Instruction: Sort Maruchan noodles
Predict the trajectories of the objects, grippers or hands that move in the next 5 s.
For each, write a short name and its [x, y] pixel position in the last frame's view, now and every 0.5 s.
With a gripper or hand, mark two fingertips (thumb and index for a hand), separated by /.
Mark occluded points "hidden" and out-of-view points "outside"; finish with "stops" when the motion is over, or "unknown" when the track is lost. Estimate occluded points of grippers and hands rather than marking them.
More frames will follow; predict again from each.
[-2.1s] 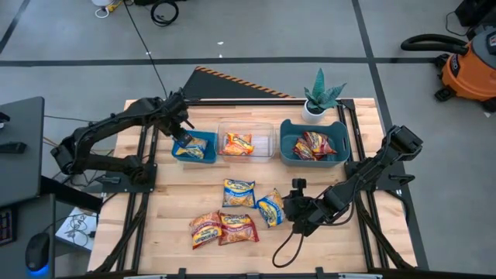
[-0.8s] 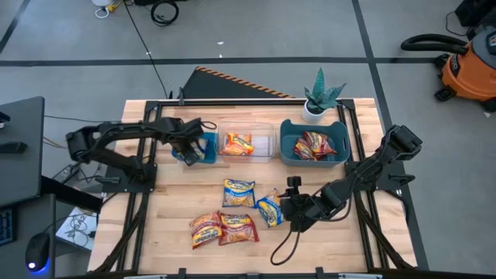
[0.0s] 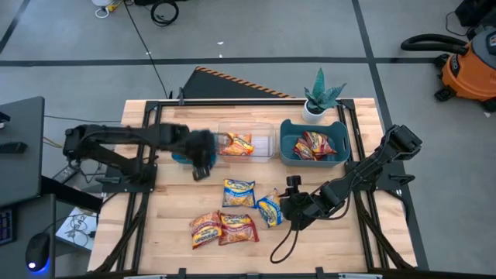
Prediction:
blue Maruchan noodle packet: [239, 193] [239, 193] [239, 193] [239, 193] [238, 195] [238, 195] [238, 194] [239, 193] [235, 189] [217, 172] [198, 154]
robot's left gripper: [208, 158]/[210, 165] [229, 188]/[231, 194] [253, 180]/[254, 187] [250, 178]/[251, 187] [252, 184]/[253, 188] [254, 184]/[255, 191] [251, 184]/[252, 192] [251, 188]/[251, 189] [245, 181]/[245, 181] [216, 168]/[216, 168] [192, 137]/[192, 137]
robot's right gripper: [280, 205]/[279, 196] [281, 205]/[280, 196] [285, 193]/[285, 184] [280, 191]/[281, 181] [282, 194]/[283, 185] [282, 197]/[282, 187] stops

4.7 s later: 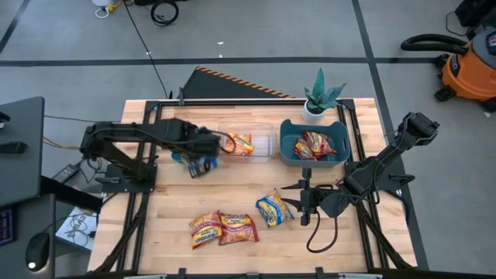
blue Maruchan noodle packet: [203, 160] [194, 148] stops
blue Maruchan noodle packet: [274, 208] [274, 208] [274, 208] [274, 208] [274, 208] [274, 209] [275, 209] [276, 210] [264, 201] [236, 153] [204, 142]
robot's left gripper: [199, 152]/[199, 152] [186, 138]/[186, 138] [204, 143]/[204, 143] [206, 139]/[205, 145] [233, 146]/[235, 155] [255, 188]/[256, 198] [260, 199]/[260, 208] [261, 203]/[260, 208] [253, 192]/[253, 193] [228, 145]/[228, 146] [203, 126]/[203, 127]

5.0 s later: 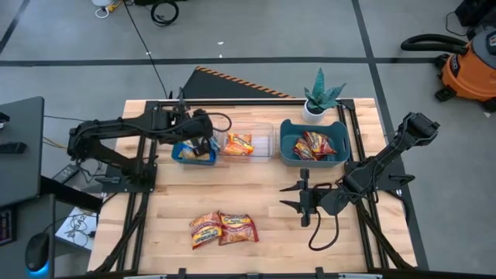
blue Maruchan noodle packet: [204, 142] [197, 143] stops
robot's left gripper: [203, 126]/[203, 127] [194, 127]/[195, 128] [187, 148]/[188, 149] [187, 144]/[188, 146] [191, 131]/[194, 136] [190, 136]/[193, 140] [213, 162]/[213, 167] [216, 194]/[215, 200] [207, 209]/[207, 214] [207, 221]/[207, 226] [206, 220]/[206, 226]
robot's right gripper: [280, 201]/[280, 191] [280, 202]/[280, 192] [279, 202]/[279, 192] [279, 202]/[279, 192] [279, 202]/[279, 192] [279, 202]/[279, 192] [278, 204]/[277, 194] [259, 214]/[257, 204] [260, 228]/[257, 220] [261, 239]/[256, 229] [257, 244]/[252, 234]

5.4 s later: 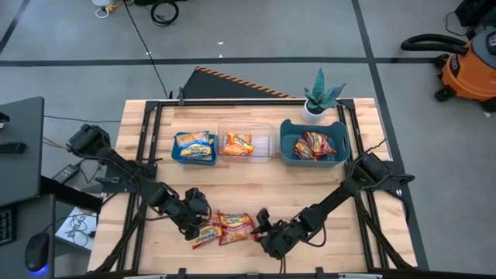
red Maruchan noodle packet: [237, 228] [248, 214] [261, 195] [274, 170] [289, 114] [298, 122] [296, 140] [296, 145] stops
robot's left gripper: [208, 216]/[209, 221] [213, 208]/[214, 213] [226, 182]/[227, 186] [231, 137]/[232, 142] [217, 89]/[220, 95] [212, 86]/[215, 90] [228, 120]/[228, 124] [229, 150]/[229, 154] [218, 180]/[218, 185] [209, 204]/[209, 209] [185, 232]/[186, 236]
robot's right gripper: [254, 239]/[251, 233] [255, 222]/[254, 222] [267, 191]/[267, 191] [277, 164]/[277, 163] [292, 113]/[292, 113] [304, 111]/[304, 111] [298, 141]/[299, 140] [308, 156]/[308, 155] [299, 155]/[301, 149] [277, 180]/[278, 173] [272, 196]/[271, 188]

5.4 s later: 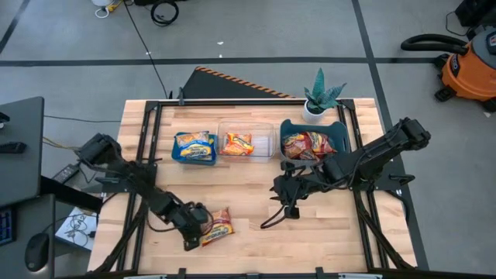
red Maruchan noodle packet: [215, 226] [246, 212] [252, 209] [252, 207] [263, 192] [283, 166] [310, 136] [315, 137] [315, 141] stops
robot's left gripper: [201, 232]/[201, 236] [227, 211]/[228, 216] [225, 218]/[226, 222] [225, 218]/[225, 222] [225, 220]/[225, 224] [225, 220]/[225, 224] [224, 221]/[224, 225] [224, 221]/[224, 225] [223, 223]/[223, 227] [225, 223]/[224, 227] [215, 196]/[215, 197]
robot's right gripper: [271, 198]/[271, 191] [268, 217]/[266, 210] [271, 215]/[268, 209] [268, 210]/[267, 209] [272, 200]/[272, 200] [288, 161]/[288, 161] [318, 127]/[318, 127] [332, 123]/[332, 123] [322, 153]/[323, 152] [314, 150]/[317, 144] [297, 163]/[298, 157]

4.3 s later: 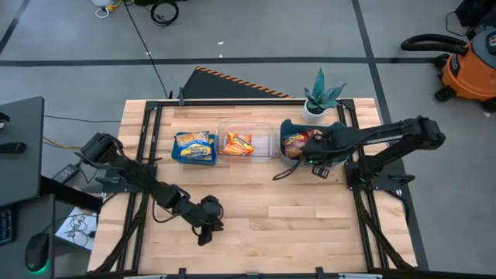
human hand: outside outside outside outside outside outside outside outside [2, 266]/[12, 259] [14, 261]/[25, 242] [18, 260]/[30, 239]
robot's left gripper: [223, 226]/[223, 230] [219, 204]/[219, 207] [209, 182]/[209, 183] [196, 167]/[196, 168] [188, 166]/[188, 167] [181, 178]/[181, 179] stops
robot's right gripper: [322, 158]/[324, 153] [300, 158]/[302, 152] [300, 162]/[300, 156] [310, 155]/[310, 149] [314, 151]/[314, 145] stops

